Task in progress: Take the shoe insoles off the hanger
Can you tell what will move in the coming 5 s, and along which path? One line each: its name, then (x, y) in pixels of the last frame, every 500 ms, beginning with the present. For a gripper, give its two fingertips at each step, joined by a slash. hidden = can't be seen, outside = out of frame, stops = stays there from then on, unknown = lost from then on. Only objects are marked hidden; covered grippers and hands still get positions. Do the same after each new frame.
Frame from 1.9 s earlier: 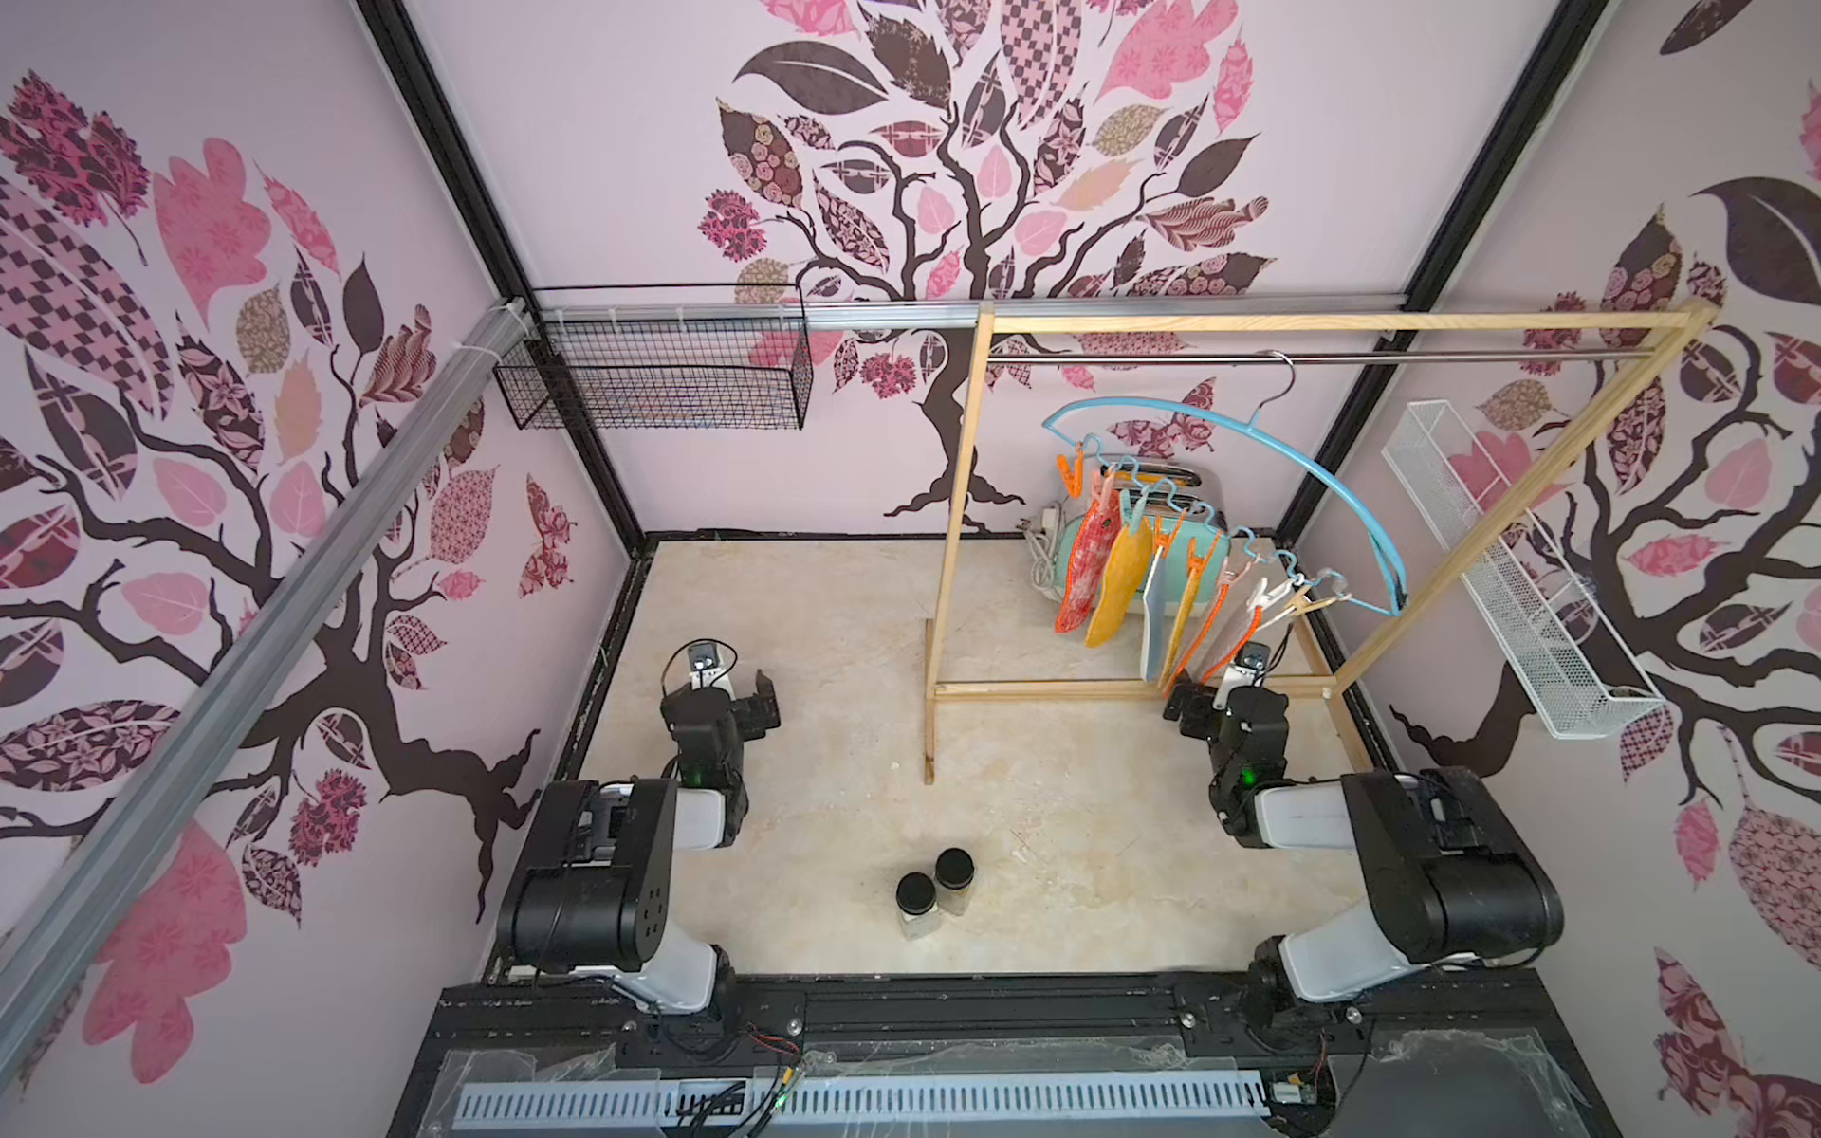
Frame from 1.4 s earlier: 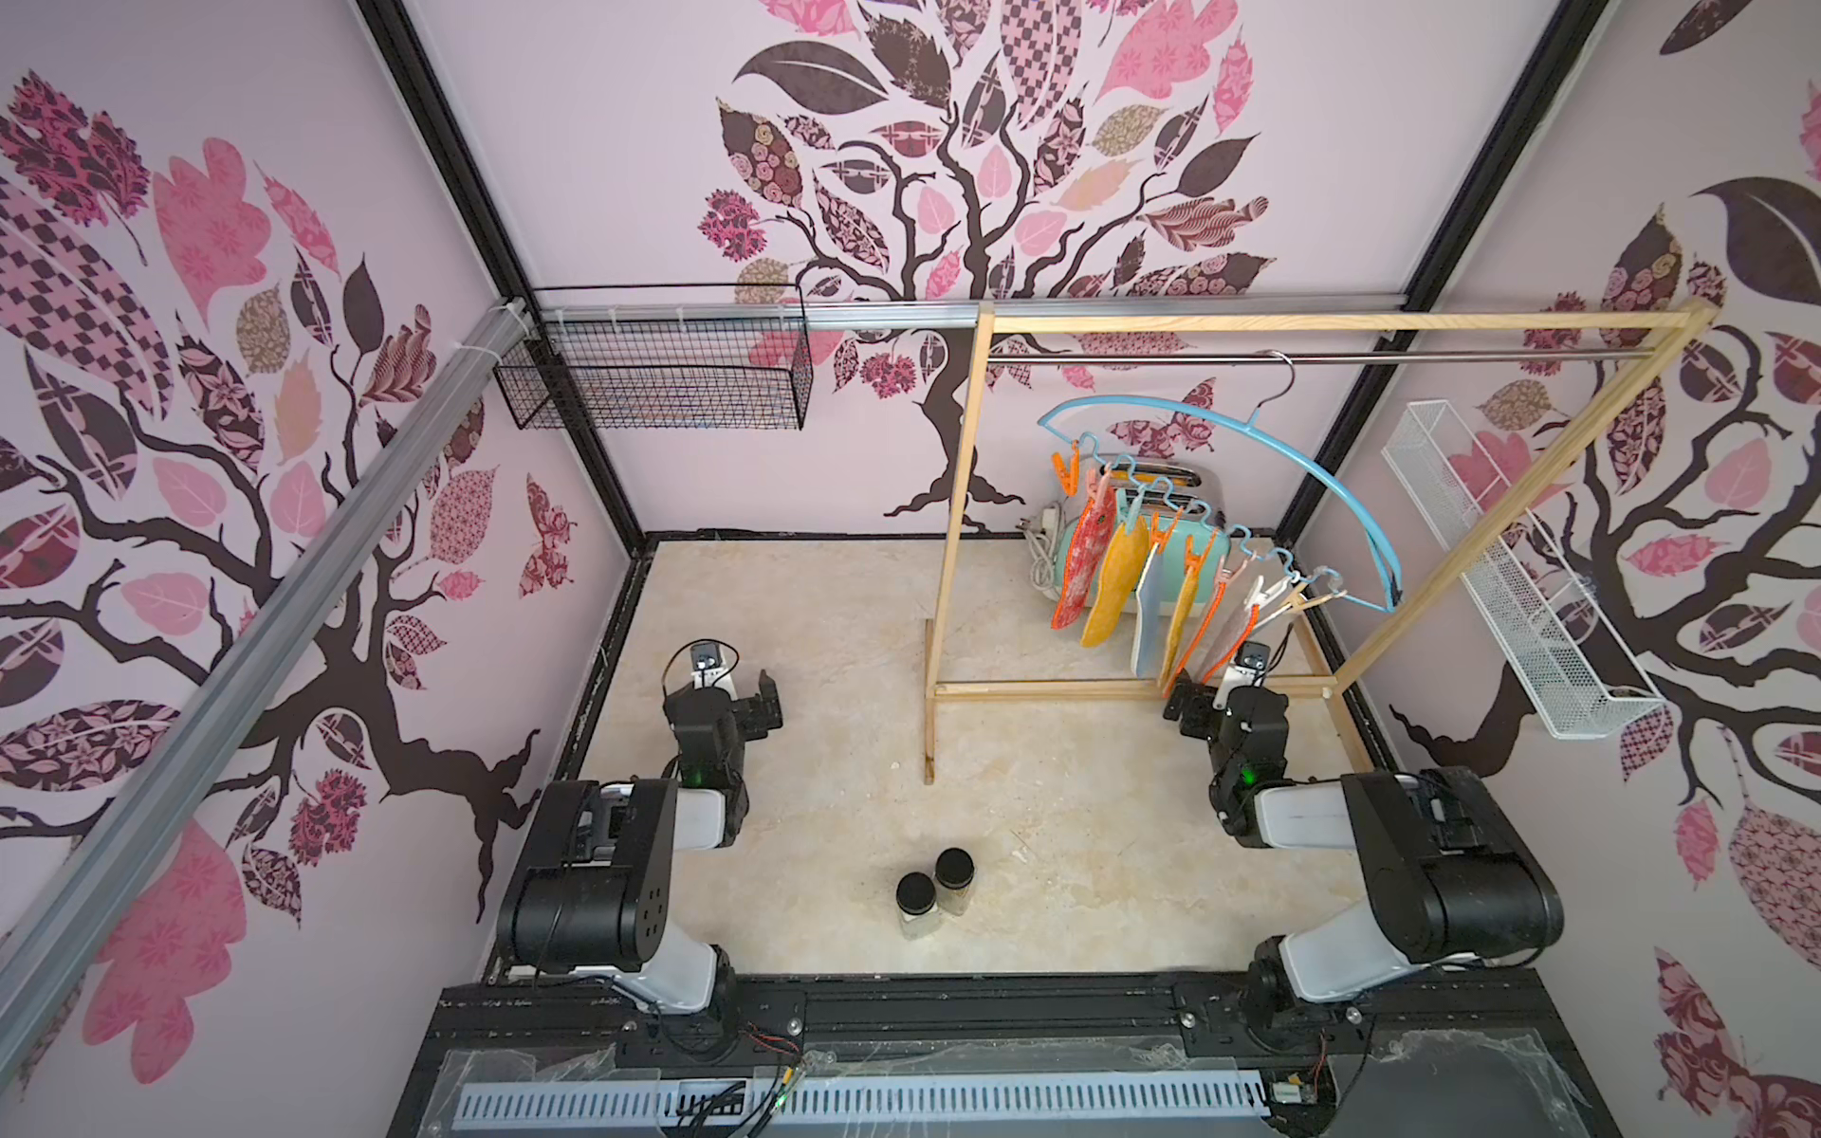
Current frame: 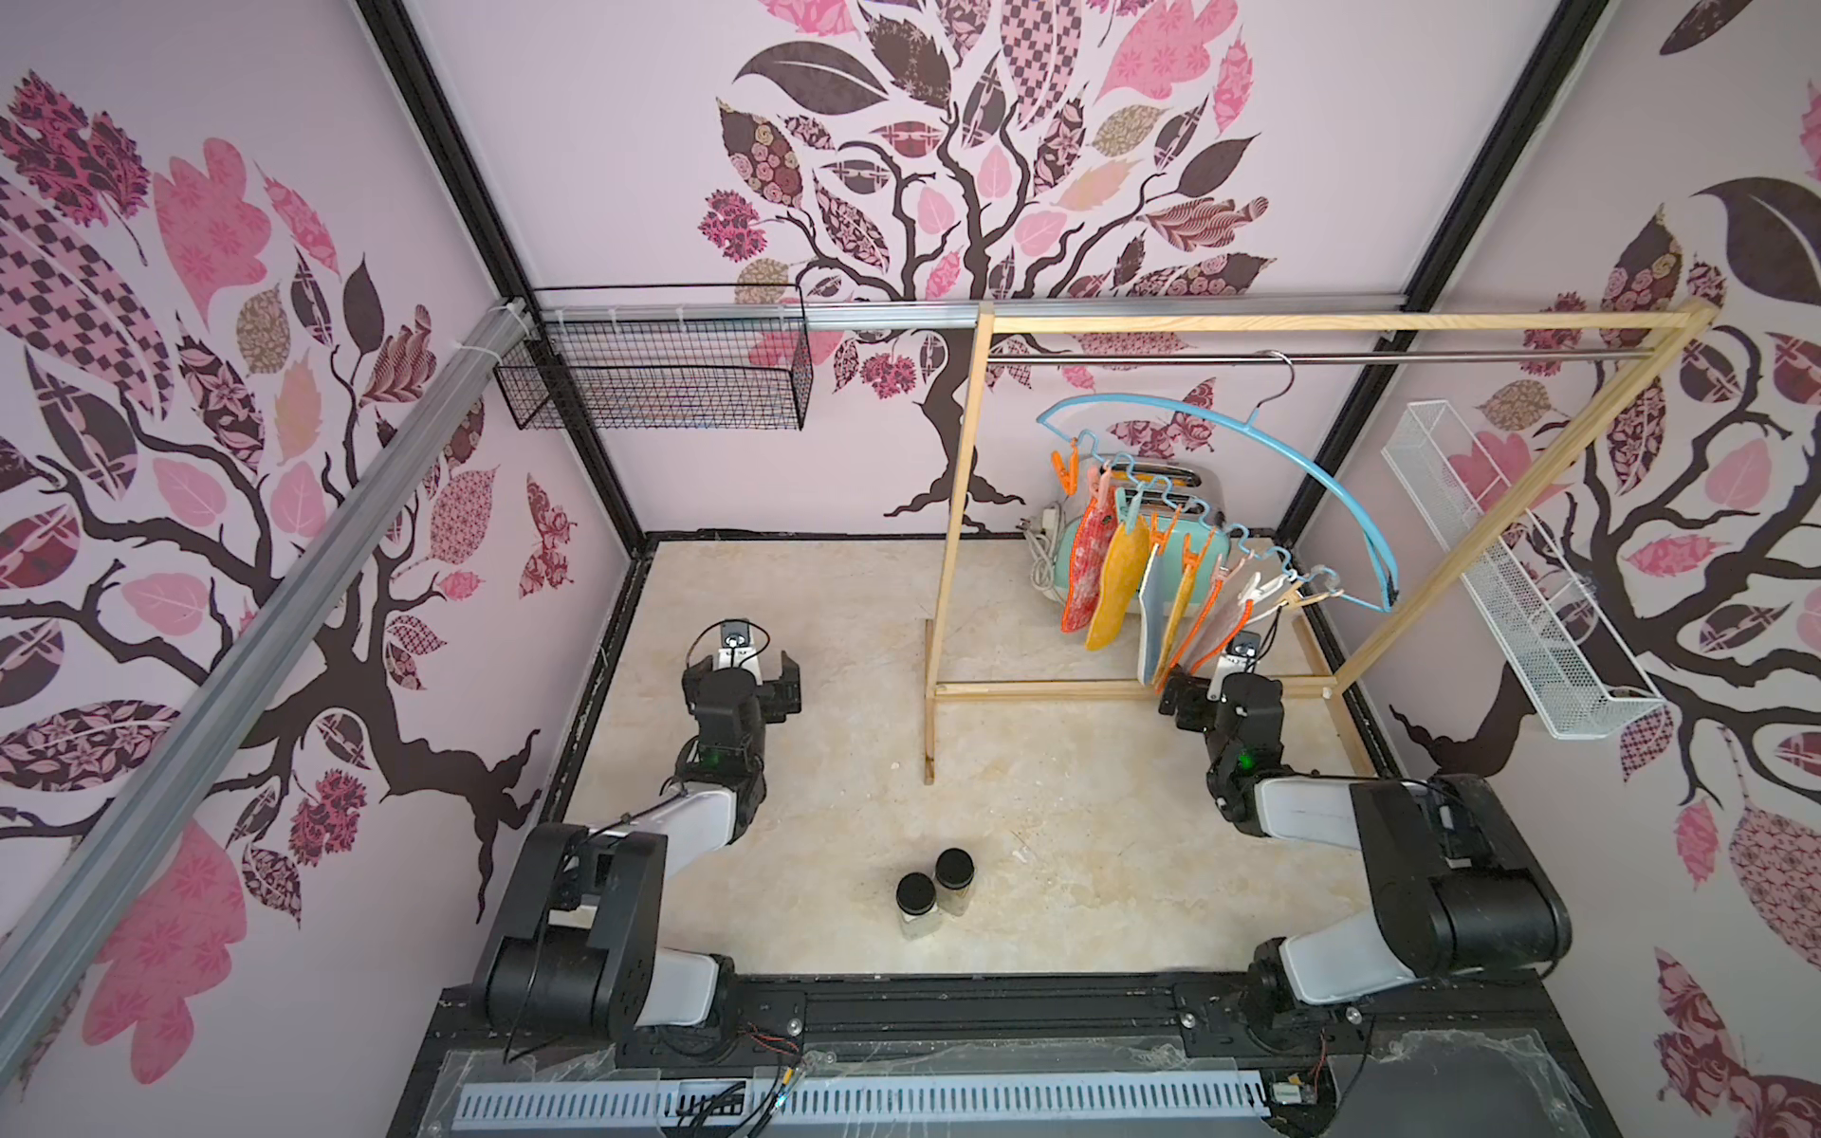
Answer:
wooden clothes rack: (1275, 501) (1275, 501) (1275, 501) (1275, 501) (1275, 501) (1275, 501) (1275, 501) (1236, 497) (1182, 492) (1106, 485) (1030, 478)
blue curved clip hanger: (1224, 492) (1221, 489) (1243, 504) (1236, 504) (1233, 505) (1233, 504) (1232, 506) (1184, 492) (1125, 480) (1049, 470) (973, 461)
grey-blue insole: (1252, 643) (1260, 649) (1278, 697) (1240, 704) (1220, 712) (1216, 715) (1212, 711) (1184, 686) (1143, 666) (1085, 652) (1027, 637)
red patterned insole: (1226, 637) (1226, 634) (1260, 677) (1216, 675) (1189, 685) (1185, 690) (1187, 683) (1154, 674) (1112, 661) (1052, 644) (993, 626)
robot's left gripper: (711, 658)/(781, 654) (672, 671)/(739, 642) (783, 657)/(843, 649) (817, 652)/(873, 650) (884, 617)/(935, 629) (904, 598)/(955, 613) (910, 579)/(957, 591) (908, 570)/(928, 572) (854, 554)/(868, 554) (795, 545)/(807, 542) (776, 537)/(787, 534)
robot's right gripper: (1175, 667)/(1245, 677) (1175, 658)/(1238, 679) (1142, 731)/(1184, 745) (1103, 779)/(1134, 786) (1079, 797)/(1110, 798) (1079, 796)/(1109, 797) (1070, 811)/(1091, 801) stops

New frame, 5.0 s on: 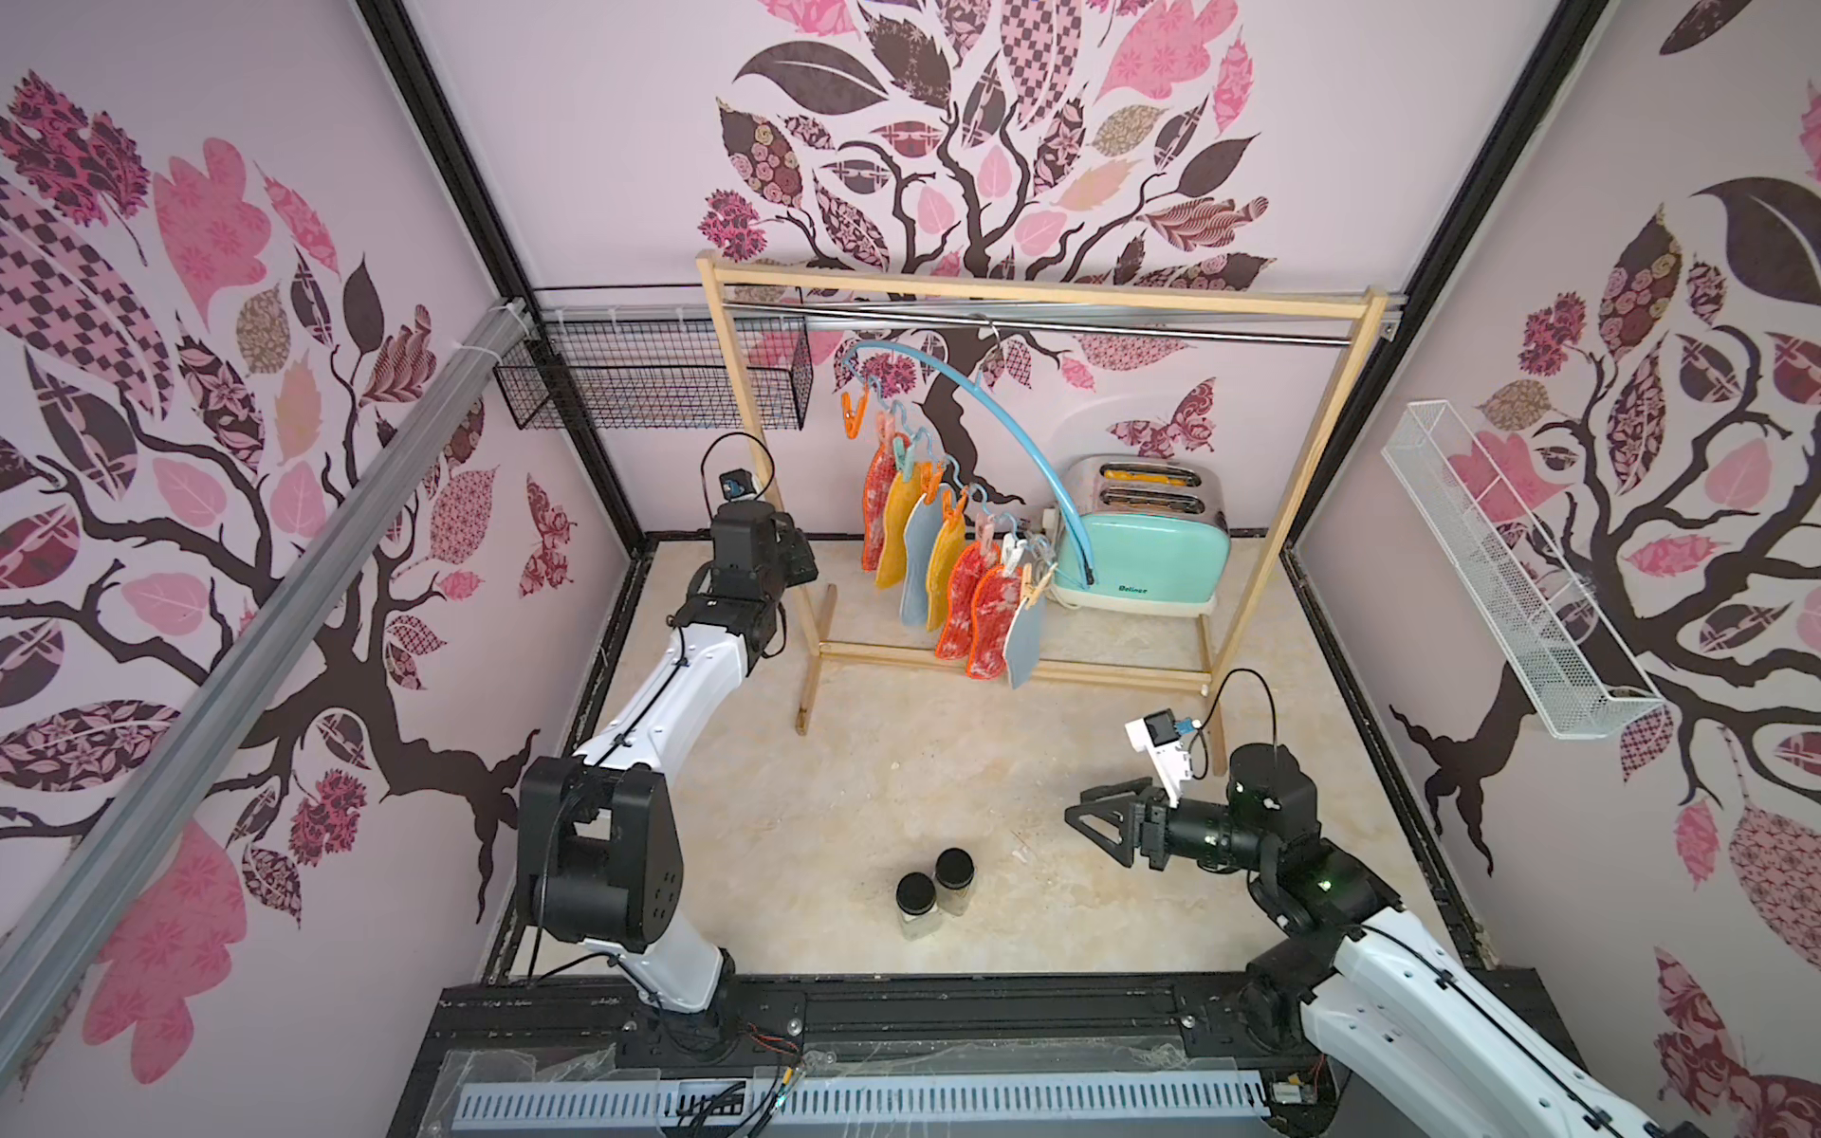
wooden clothes rack: (1030, 478) (1012, 468) (998, 459) (996, 462) (1006, 471) (1019, 478) stops
grey-blue insole: (1027, 637) (1054, 654) (1021, 630) (1005, 645) (989, 667) (992, 686) (979, 696) (940, 679) (941, 694) (917, 682) (932, 677)
red patterned insole: (993, 626) (1026, 636) (983, 615) (974, 625) (965, 643) (969, 664) (969, 669) (941, 644) (952, 656) (929, 646) (936, 646)
robot's left gripper: (776, 537)/(787, 534) (764, 534)/(776, 530) (758, 530)/(770, 525) (758, 529)/(770, 525) (766, 535)/(777, 531) (775, 580)/(803, 570) (768, 606)/(805, 592) (770, 653)/(806, 640) (823, 613)/(855, 610) (873, 596)/(898, 606) (912, 596)/(931, 615)
robot's right gripper: (1065, 816)/(1081, 801) (1067, 811)/(1087, 798) (1087, 781)/(1122, 777) (1114, 742)/(1158, 744) (1134, 732)/(1179, 738) (1124, 735)/(1166, 740) (1117, 739)/(1158, 743) (1106, 741)/(1143, 743) (1080, 723)/(1109, 720) stops

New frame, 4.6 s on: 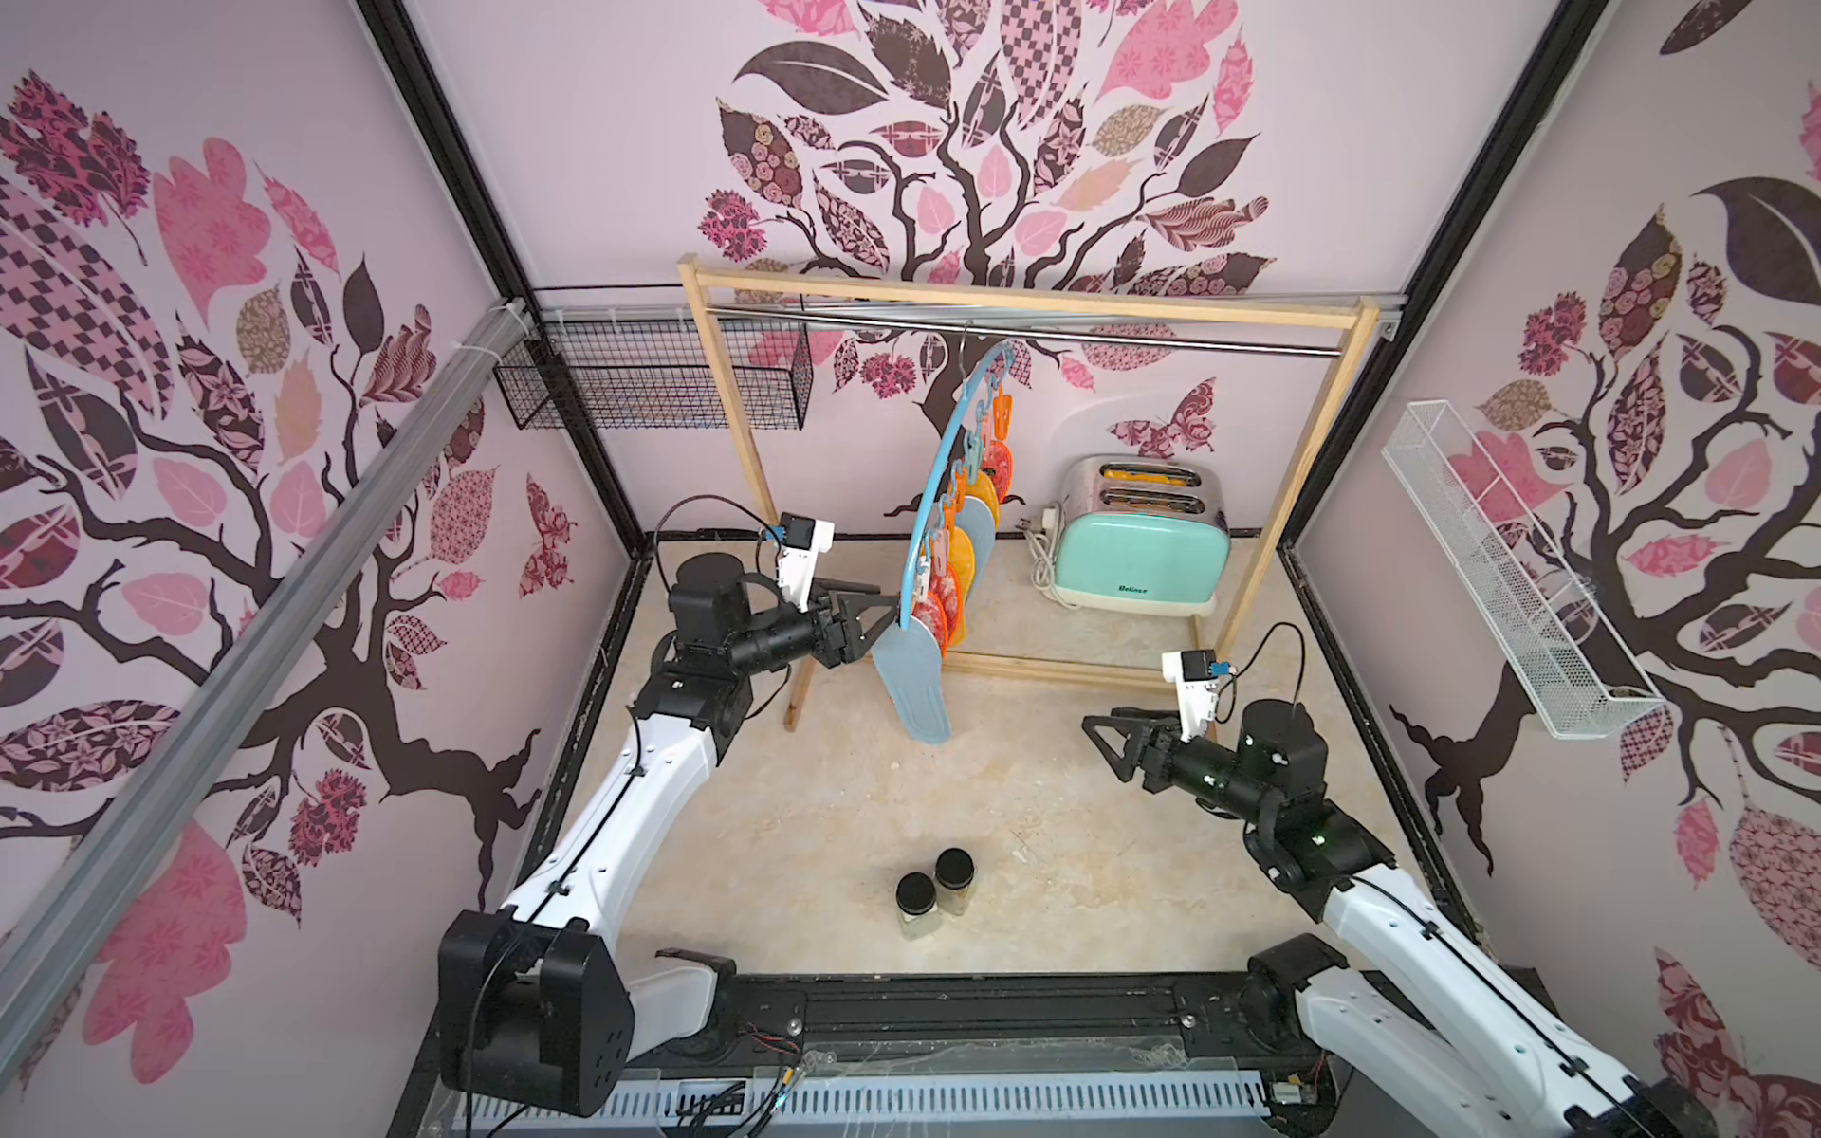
grey-blue insole: (910, 677) (938, 677) (965, 677) (994, 678) (1026, 680) (1044, 653) (1038, 669) (1029, 668) (1010, 673) (1001, 689) (1003, 698)
red patterned insole: (922, 643) (939, 647) (956, 651) (976, 656) (1004, 664) (1012, 643) (1011, 660) (994, 659) (981, 672) (977, 655) (968, 663)
robot's left gripper: (881, 590)/(904, 603) (919, 598)/(937, 619) (964, 601)/(976, 628) (984, 593)/(992, 616) (1004, 599)/(1012, 625) (1000, 609)/(1008, 635) (983, 611)/(991, 638) (982, 616)/(988, 644) (978, 615)/(984, 643) (976, 615)/(983, 642) (959, 614)/(968, 642)
robot's right gripper: (1083, 722)/(1110, 716) (1078, 729)/(1105, 726) (1064, 734)/(1090, 731) (1064, 732)/(1089, 728) (1055, 707)/(1084, 706) (1024, 665)/(1059, 644) (1063, 635)/(1093, 609) (1031, 668)/(1042, 637) (1000, 667)/(1006, 638) (994, 668)/(994, 664) (994, 677)/(994, 675)

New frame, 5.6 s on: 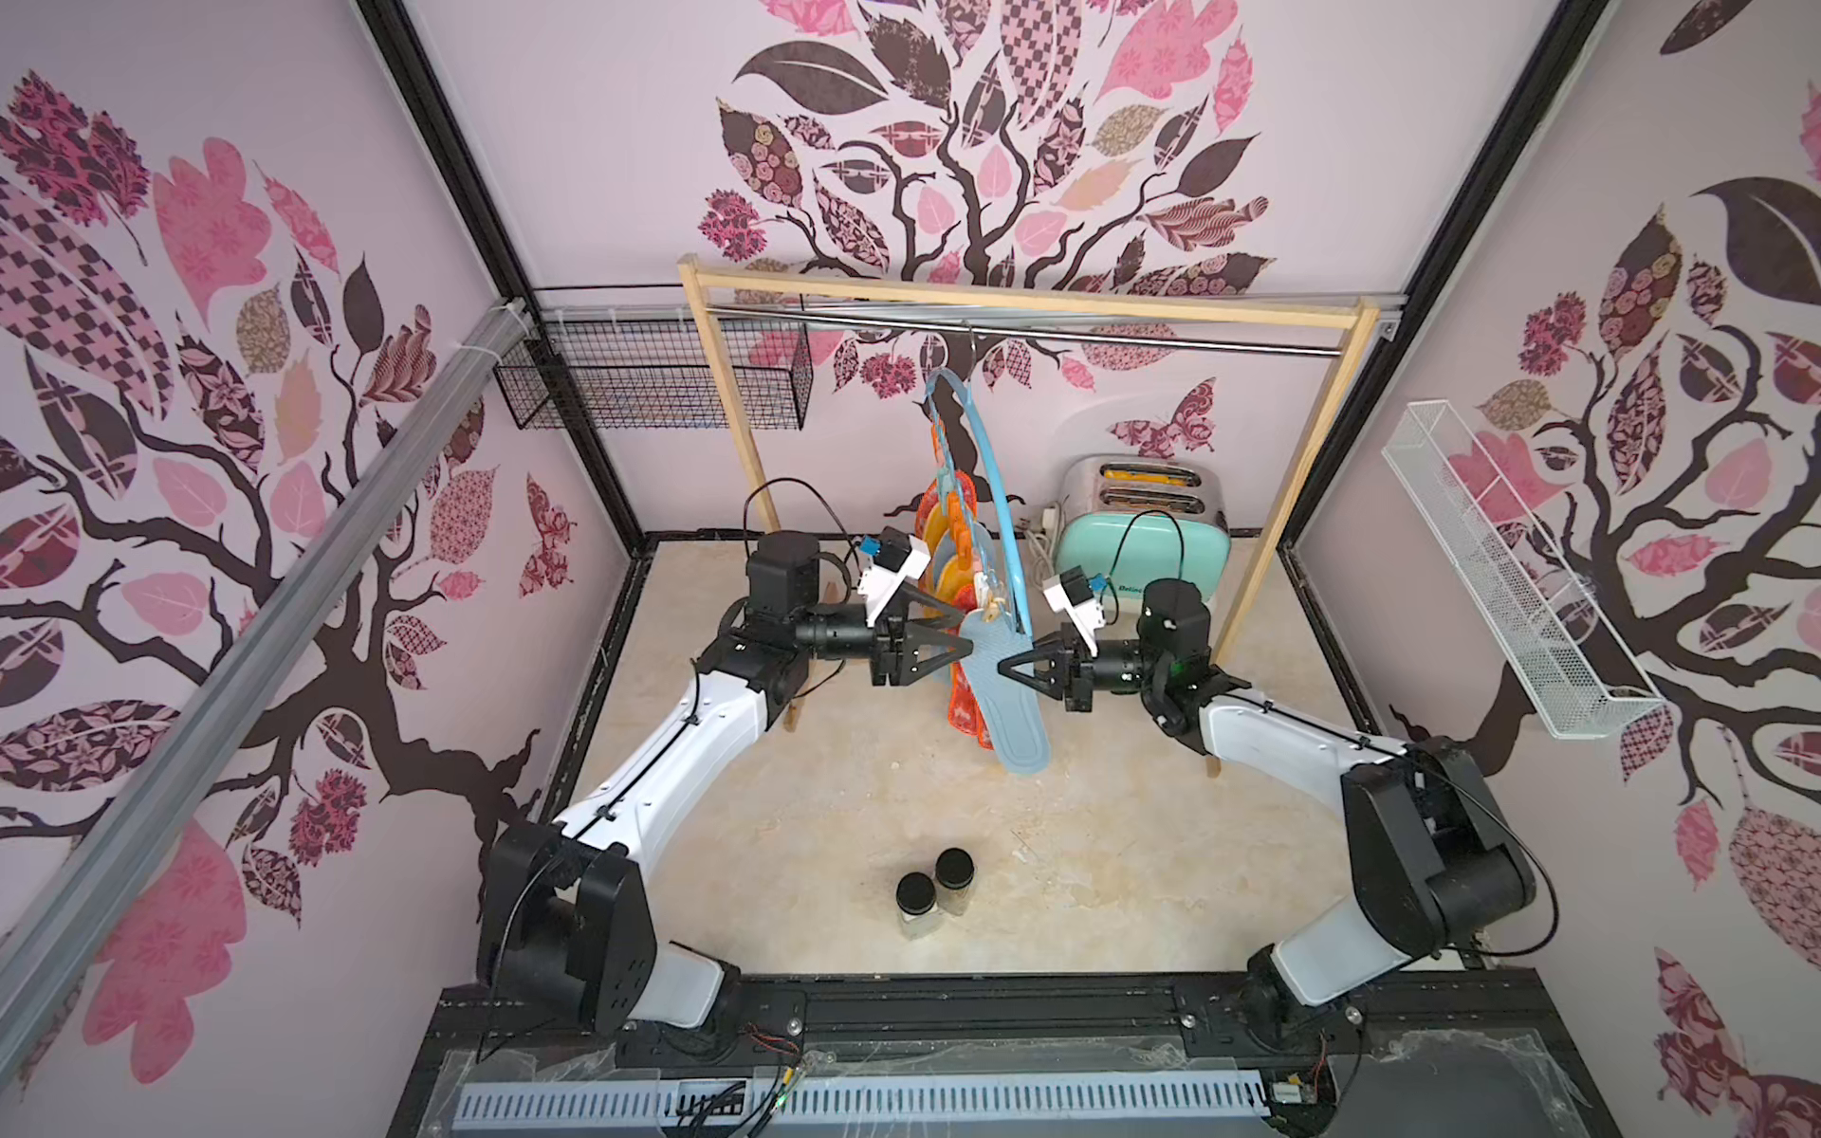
grey-blue insole: (1002, 688) (1002, 702) (1002, 713) (1002, 717) (1004, 717) (1008, 723) (1024, 746) (1036, 783) (1024, 803) (1007, 807) (1004, 813)
robot's left gripper: (962, 615)/(971, 646) (966, 617)/(974, 648) (986, 609)/(993, 638) (1002, 603)/(1006, 626) stops
robot's right gripper: (998, 668)/(998, 666) (997, 685)/(997, 683) (997, 689)/(997, 688) (996, 692)/(996, 691) (996, 694)/(996, 693) (1000, 700)/(1000, 699) (1018, 723)/(1019, 722) (1047, 754)/(1049, 754) (1016, 781)/(1018, 782) (1003, 784)/(1006, 785) (997, 783)/(1013, 790)

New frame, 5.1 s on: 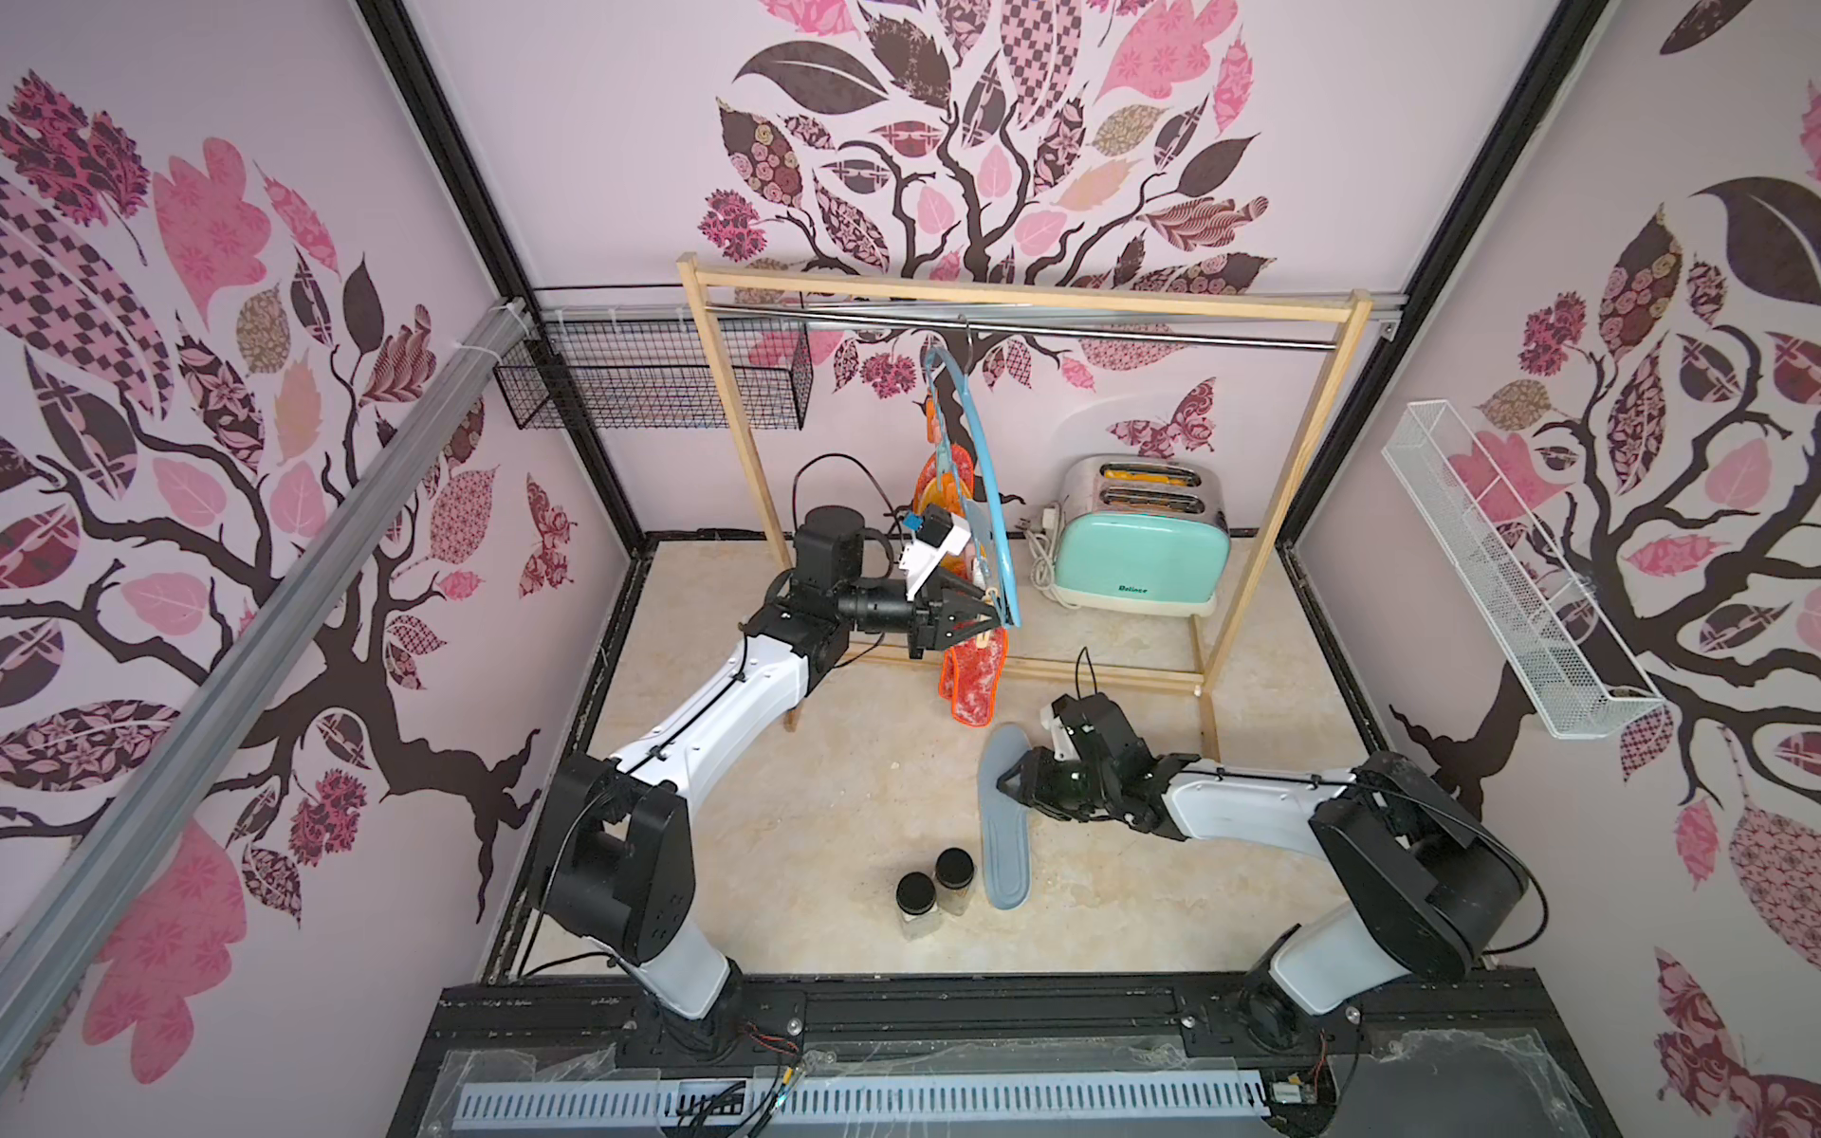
robot's left gripper: (1001, 604)/(1004, 615) (1001, 604)/(1004, 615) (1001, 604)/(1004, 615) (1001, 604)/(1004, 615) (1001, 605)/(1004, 615) (1000, 605)/(1003, 615) (996, 601)/(1003, 623) (969, 611)/(989, 649) (863, 678)/(910, 697) (751, 745)/(806, 753) (751, 758)/(805, 770)
robot's right gripper: (997, 784)/(1015, 792) (1010, 798)/(1033, 805) (1011, 803)/(1027, 809) (1021, 794)/(1038, 794) (1078, 806)/(1095, 803) (1096, 797)/(1114, 789) (1091, 804)/(1111, 797) stops

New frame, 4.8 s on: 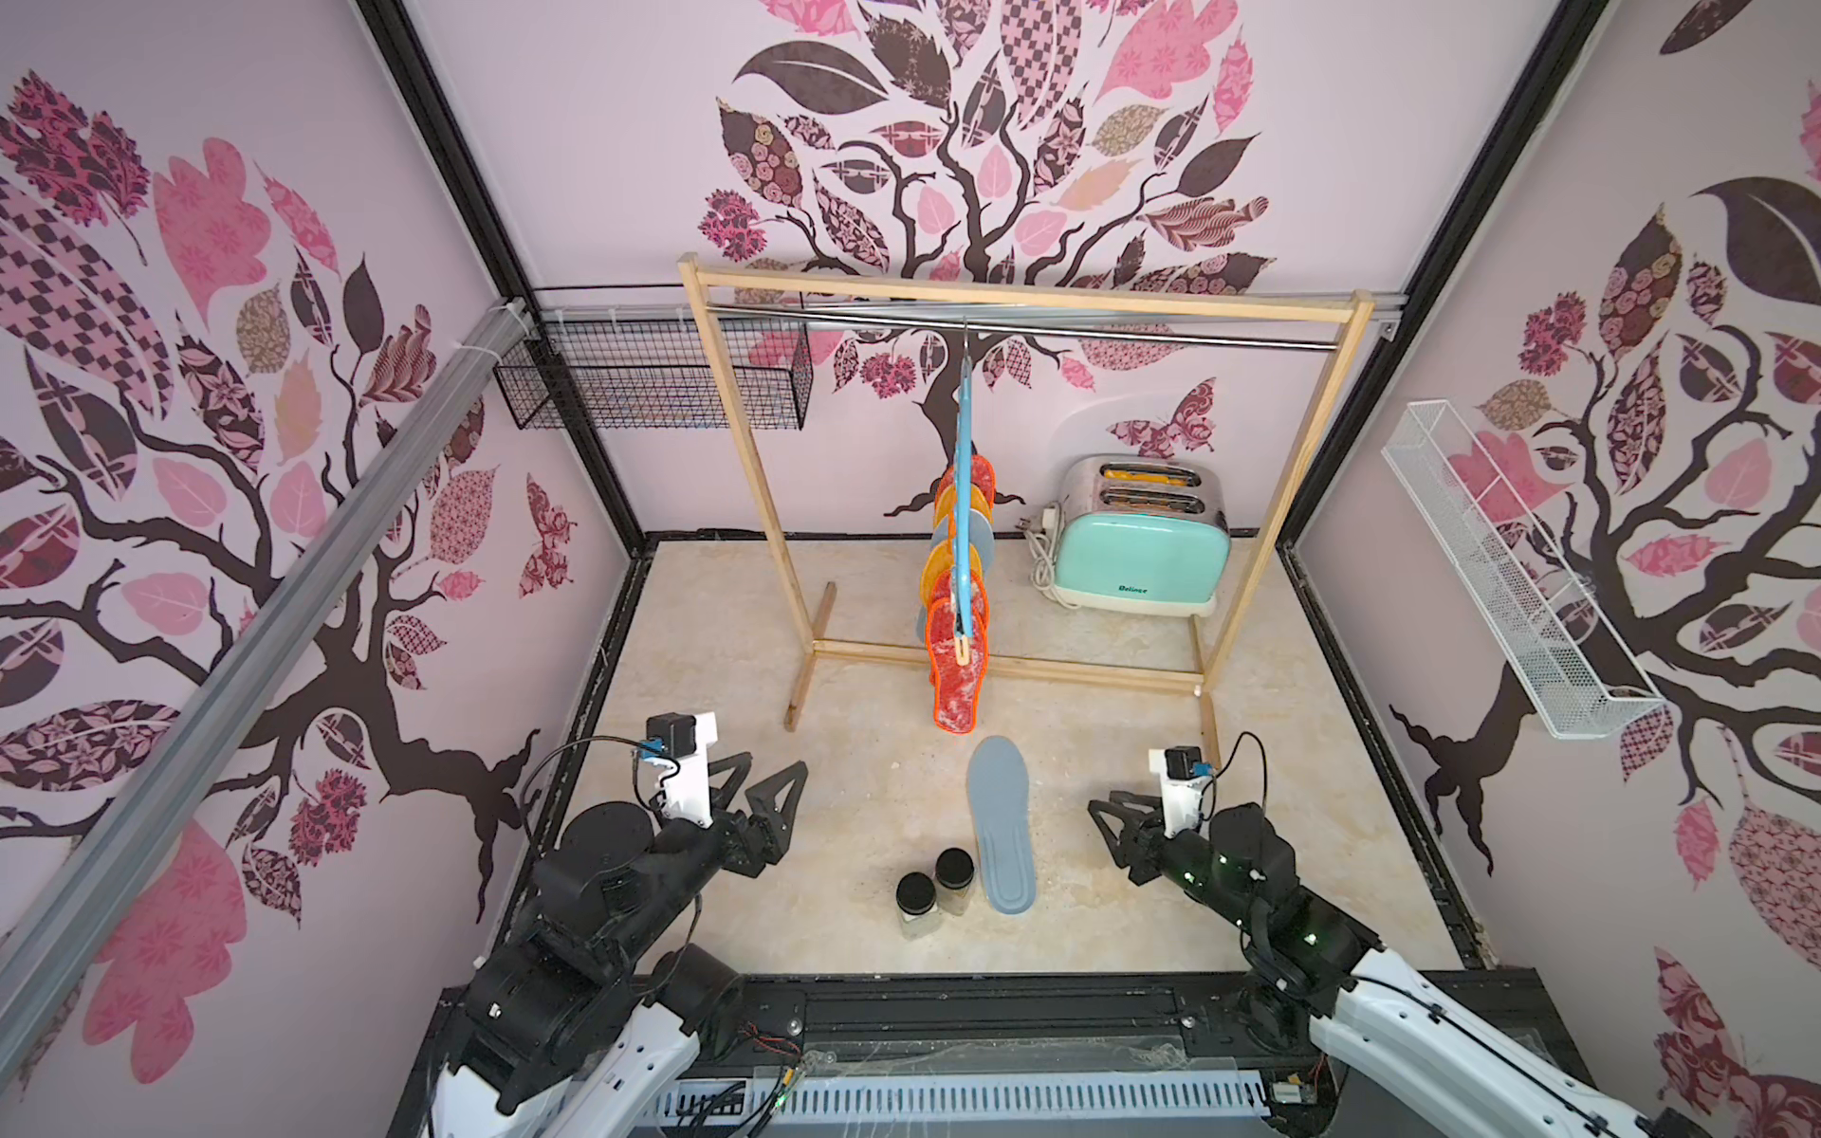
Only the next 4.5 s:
red patterned insole: (956, 666) (948, 662) (941, 662) (930, 661) (912, 660) (903, 653) (902, 669) (916, 686) (940, 700) (965, 714)
robot's left gripper: (754, 757)/(808, 768) (751, 759)/(804, 770) (750, 761)/(803, 774) (756, 762)/(808, 775) (757, 762)/(808, 775) (761, 762)/(812, 776) (762, 762)/(813, 776) (785, 758)/(832, 770) (838, 699)/(879, 703) (887, 625)/(922, 635)
robot's right gripper: (1088, 806)/(1109, 799) (1043, 750)/(1062, 737) (959, 663)/(978, 646) (949, 647)/(965, 631) (925, 638)/(940, 622) (903, 646)/(916, 632) (902, 645)/(904, 642) (935, 681)/(936, 678) (971, 709)/(973, 706) (974, 712)/(976, 709)

